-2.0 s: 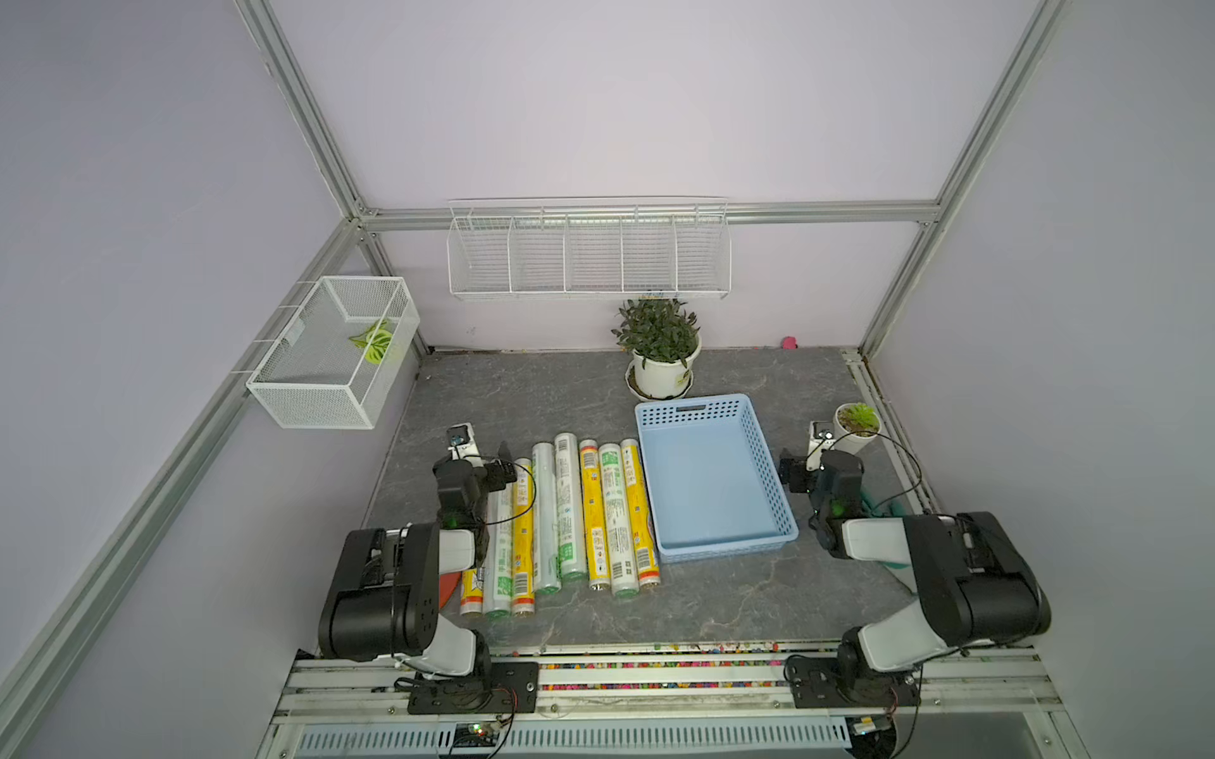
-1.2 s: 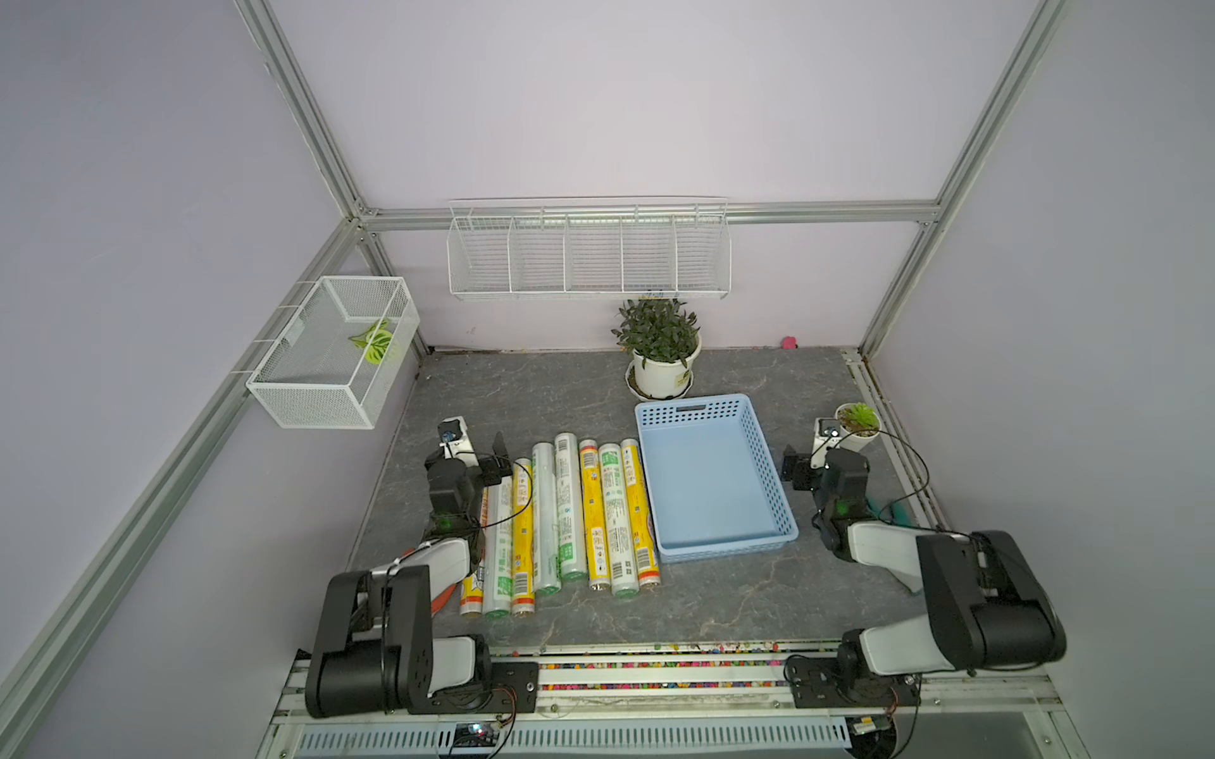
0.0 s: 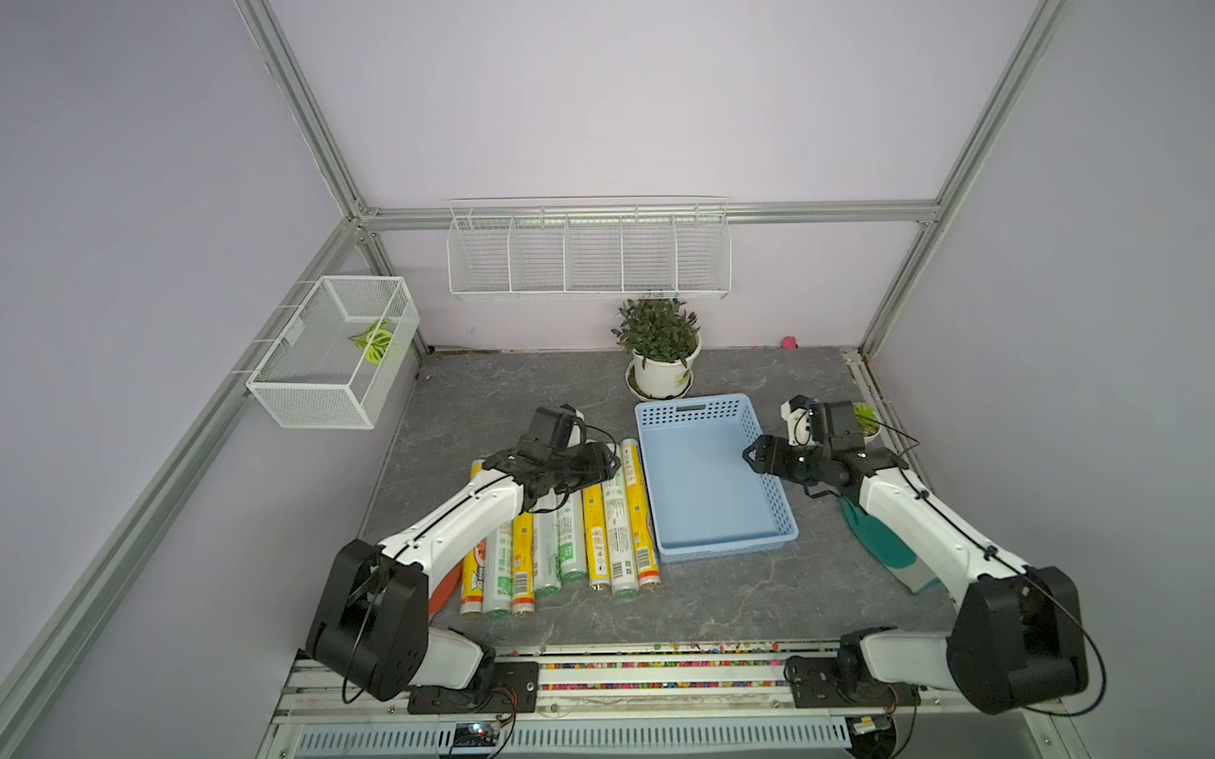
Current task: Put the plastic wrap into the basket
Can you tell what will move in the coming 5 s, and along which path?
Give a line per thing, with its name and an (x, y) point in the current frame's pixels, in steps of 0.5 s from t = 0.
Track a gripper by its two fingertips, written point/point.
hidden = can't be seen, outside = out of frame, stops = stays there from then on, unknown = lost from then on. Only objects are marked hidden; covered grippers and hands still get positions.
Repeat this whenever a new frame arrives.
left gripper: (602, 448)/(619, 467) (626, 488)/(651, 484) (623, 490)/(648, 485) (620, 492)/(645, 485) (620, 495)/(644, 489) (623, 493)/(647, 487) (623, 490)/(648, 484) (627, 492)/(654, 486) (628, 495)/(656, 489) (628, 495)/(654, 490) (625, 472)/(650, 467)
right gripper: (746, 448)/(750, 469) (721, 461)/(725, 480) (700, 465)/(704, 484) (678, 469)/(682, 488) (671, 472)/(675, 491) (676, 476)/(680, 495) (676, 476)/(680, 495) (675, 477)/(679, 495) (668, 478)/(673, 495) (665, 481)/(672, 498) (675, 468)/(683, 487)

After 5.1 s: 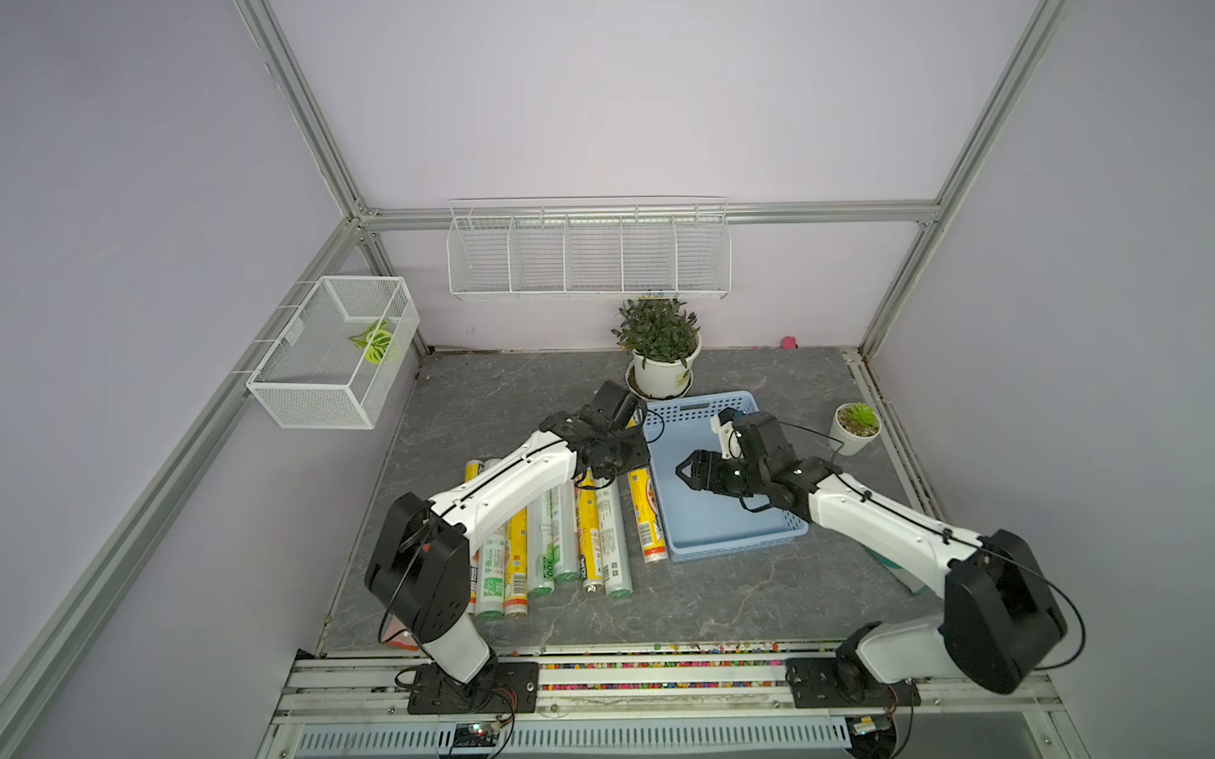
yellow plastic wrap roll: (642, 488) (693, 469) (724, 463) (727, 477) (739, 481) (745, 486) stops
left gripper: (625, 467)/(649, 461) (678, 451)/(703, 444) (711, 448)/(735, 441) (714, 462)/(738, 455) (726, 468)/(750, 462) (728, 478)/(755, 466) (730, 485)/(758, 466) (729, 490)/(753, 470) (733, 489)/(757, 471) (700, 485)/(725, 469) (622, 479)/(647, 469)
right gripper: (678, 465)/(685, 484) (737, 460)/(745, 479) (766, 464)/(775, 482) (752, 480)/(763, 495) (754, 478)/(765, 493) (757, 476)/(768, 493) (762, 474)/(773, 492) (764, 476)/(775, 494) (765, 479)/(775, 496) (747, 476)/(756, 496) (684, 476)/(691, 497)

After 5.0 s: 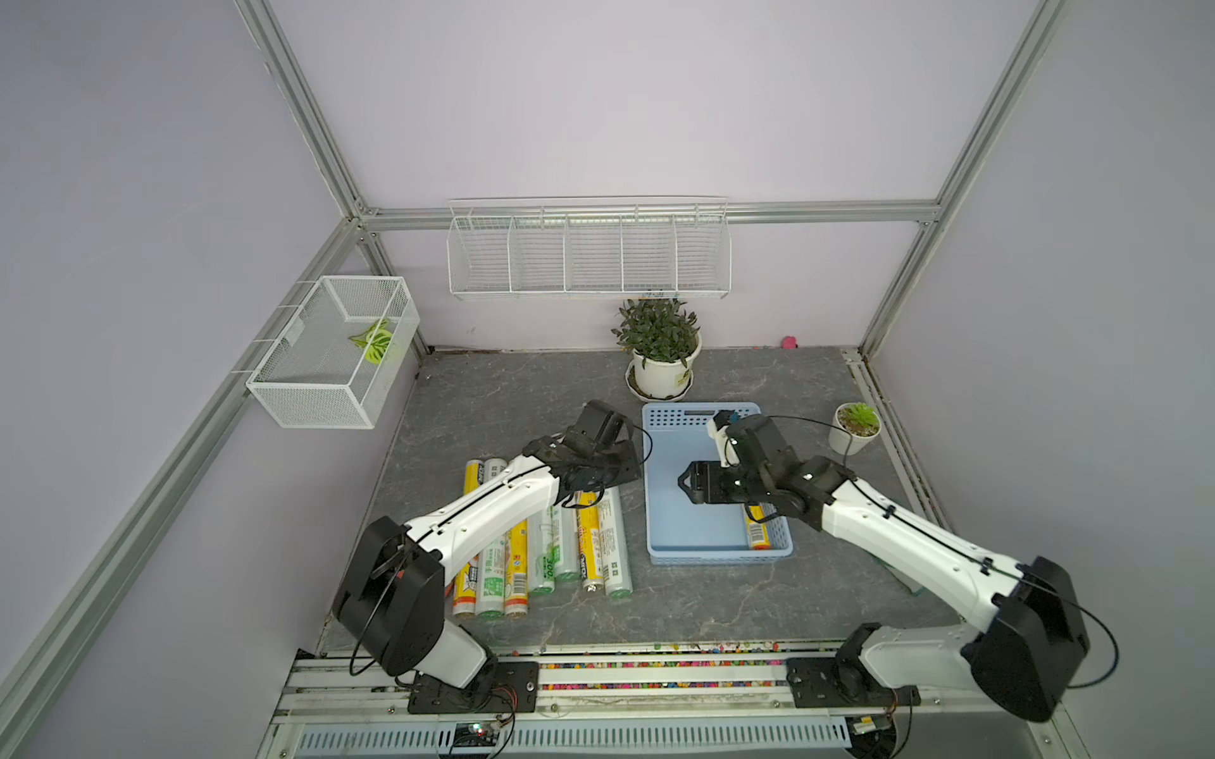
white and green plastic wrap roll: (613, 522) (613, 522) (615, 521) (618, 520) (617, 520) (619, 476) (662, 454) (705, 467) (712, 475) (715, 479) (721, 483)
left gripper: (617, 478)/(642, 469) (600, 509)/(626, 501) (602, 510)/(630, 503) (605, 512)/(634, 506) (606, 512)/(632, 507) (607, 479)/(634, 473) (653, 454)/(680, 445) (695, 461)/(722, 454) (701, 467)/(728, 461) (703, 473)/(731, 467) (707, 477)/(734, 470)
right gripper: (680, 476)/(687, 497) (649, 484)/(655, 505) (647, 486)/(653, 507) (644, 489)/(650, 510) (649, 493)/(653, 514) (668, 478)/(675, 503) (713, 468)/(720, 493) (754, 469)/(760, 493) (755, 480)/(762, 500) (752, 487)/(760, 505) (749, 489)/(757, 506)

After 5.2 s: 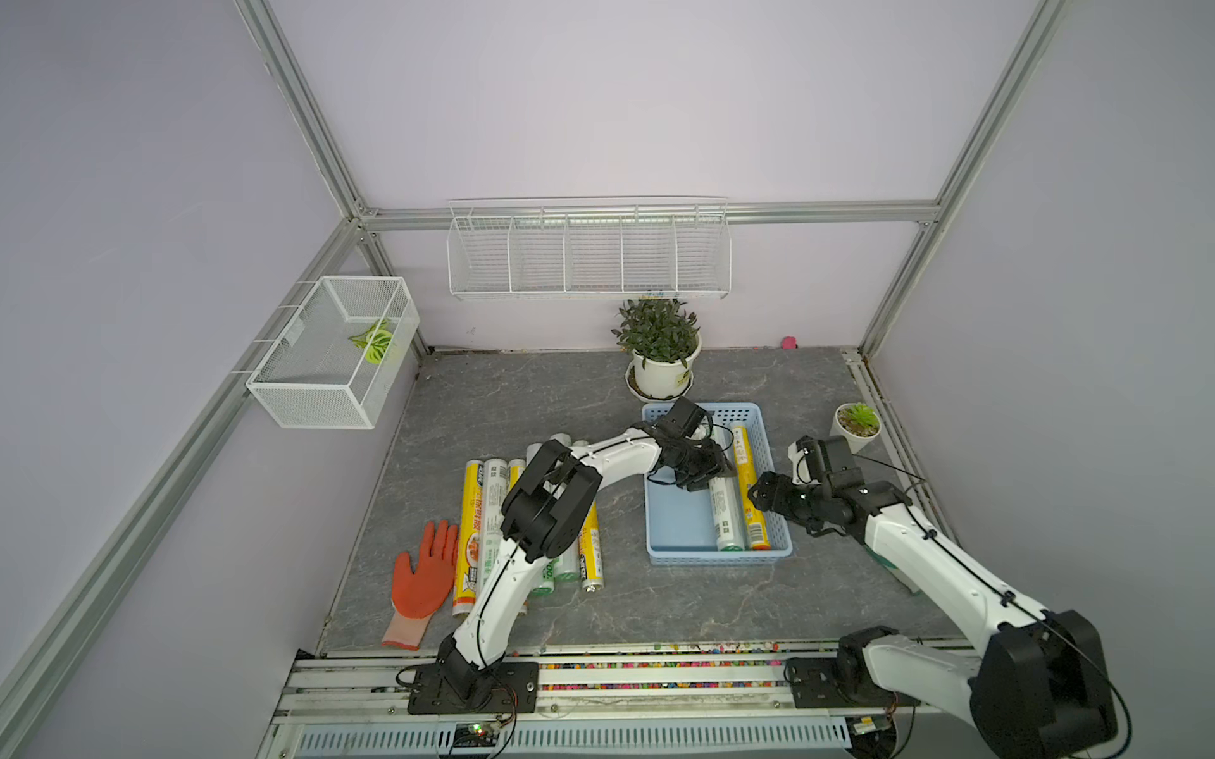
white and green plastic wrap roll: (564, 509) (564, 509) (564, 509) (564, 509) (564, 509) (564, 509) (564, 509) (566, 509) (566, 507) (568, 507) (573, 482)
left gripper: (708, 478)/(735, 471) (710, 484)/(739, 471) (717, 467)/(742, 454) (663, 457)/(681, 441) (579, 485)/(600, 471) (551, 499)/(575, 490) (550, 500)/(576, 492) (552, 499)/(581, 491) (552, 500)/(584, 493) (556, 500)/(586, 494) (562, 480)/(589, 475)
right gripper: (748, 490)/(756, 507) (749, 489)/(756, 507) (751, 483)/(760, 503) (709, 469)/(722, 490) (640, 479)/(650, 501) (597, 485)/(605, 507) (585, 483)/(592, 503) (585, 482)/(592, 501) (587, 482)/(595, 501) (591, 483)/(600, 501) (606, 477)/(615, 498)

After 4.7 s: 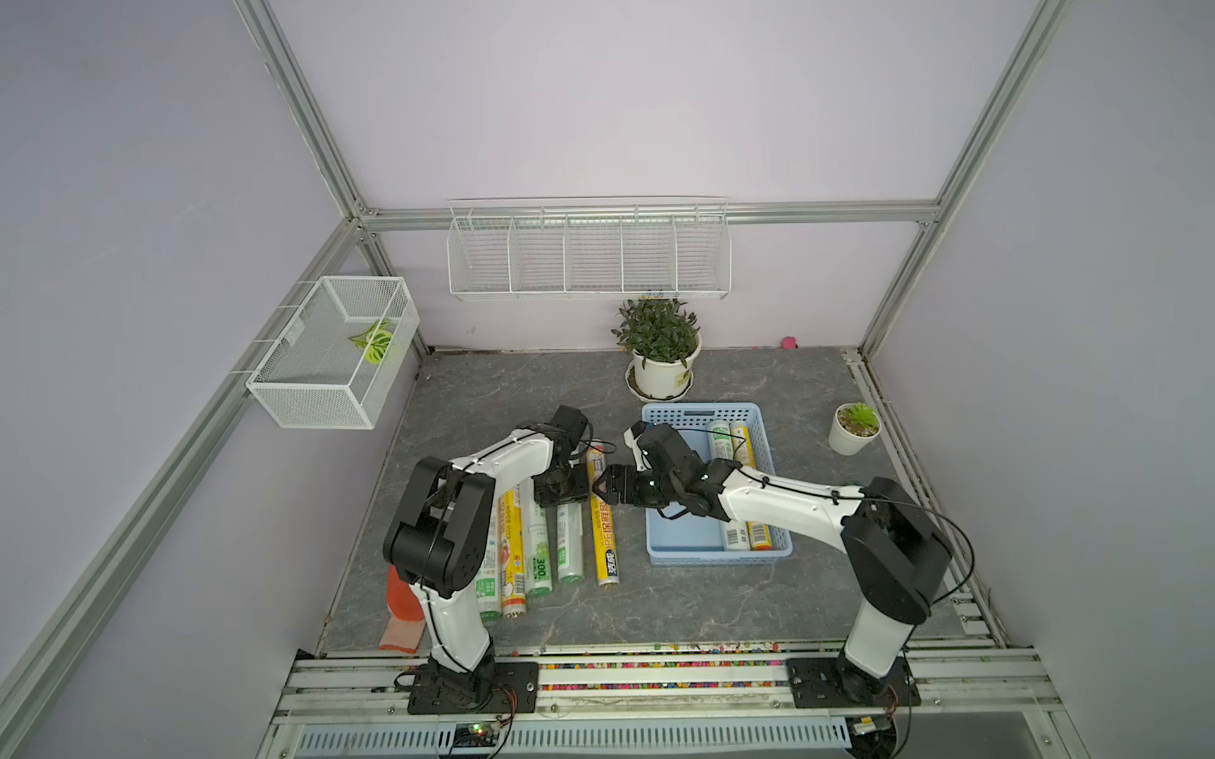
white and green plastic wrap roll: (570, 507) (575, 465) (640, 451) (676, 463) (690, 473) (693, 479) (698, 484) stops
left gripper: (558, 499)/(587, 495) (564, 467)/(590, 461) (630, 450)/(658, 443) (667, 457)/(694, 451) (678, 464)/(705, 457) (681, 473)/(708, 465) (684, 479)/(711, 471) (685, 476)/(715, 465) (656, 460)/(679, 448) (538, 500)/(562, 489) (528, 507)/(554, 496)
right gripper: (592, 484)/(602, 501) (615, 472)/(625, 495) (688, 459)/(695, 483) (730, 464)/(736, 487) (730, 478)/(739, 499) (723, 485)/(733, 504) (724, 486)/(734, 505) (727, 486)/(736, 505) (705, 475)/(716, 496) (614, 485)/(625, 508) (586, 493)/(596, 515)

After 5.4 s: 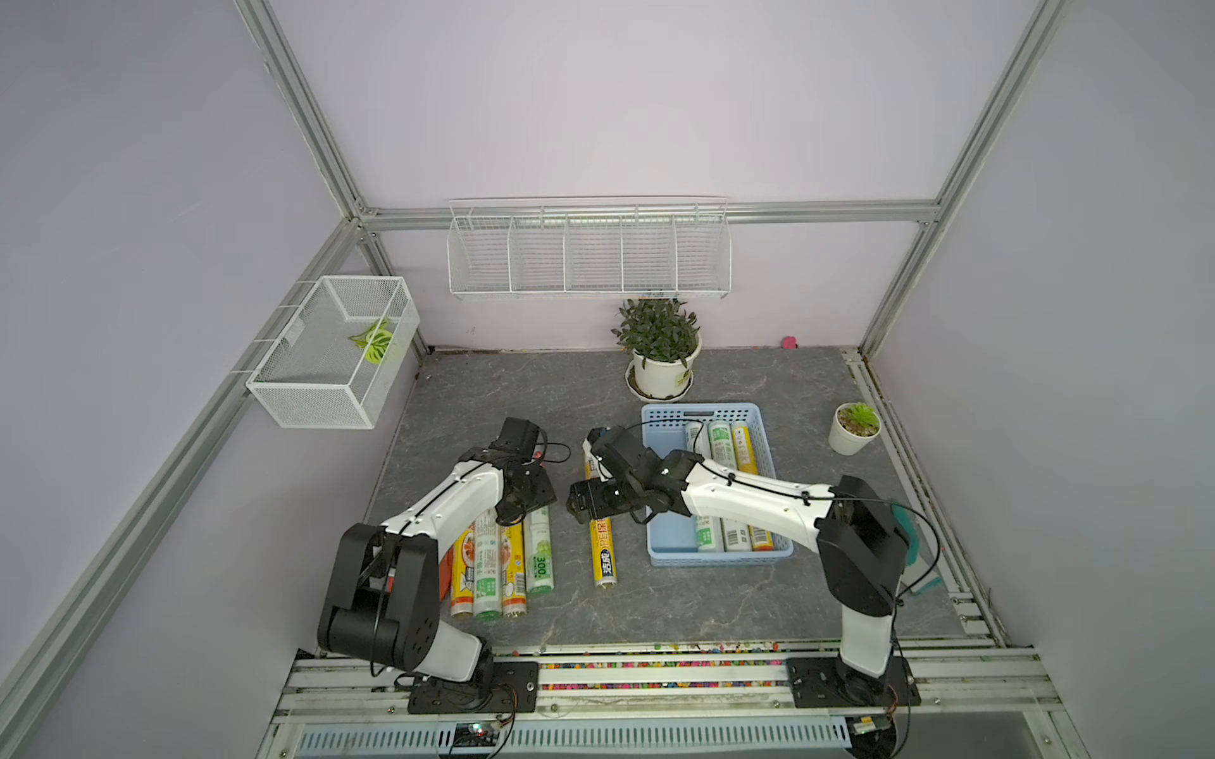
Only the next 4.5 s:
white plastic wrap roll with green label: (535, 518) (540, 517) (544, 515) (546, 504) (568, 478) (621, 462) (671, 470) (674, 476) (680, 479) (685, 485)
left gripper: (526, 510)/(554, 499) (529, 512)/(562, 502) (532, 511)/(565, 504) (534, 501)/(565, 496) (556, 476)/(584, 469) (610, 458)/(637, 451) (660, 459)/(687, 452) (661, 462)/(688, 457) (667, 469)/(695, 463) (670, 475)/(698, 468)
right gripper: (568, 499)/(577, 520) (575, 501)/(583, 522) (580, 502)/(588, 523) (584, 496)/(592, 518) (614, 482)/(620, 507) (664, 467)/(668, 492) (709, 466)/(713, 489) (711, 479)/(718, 501) stops

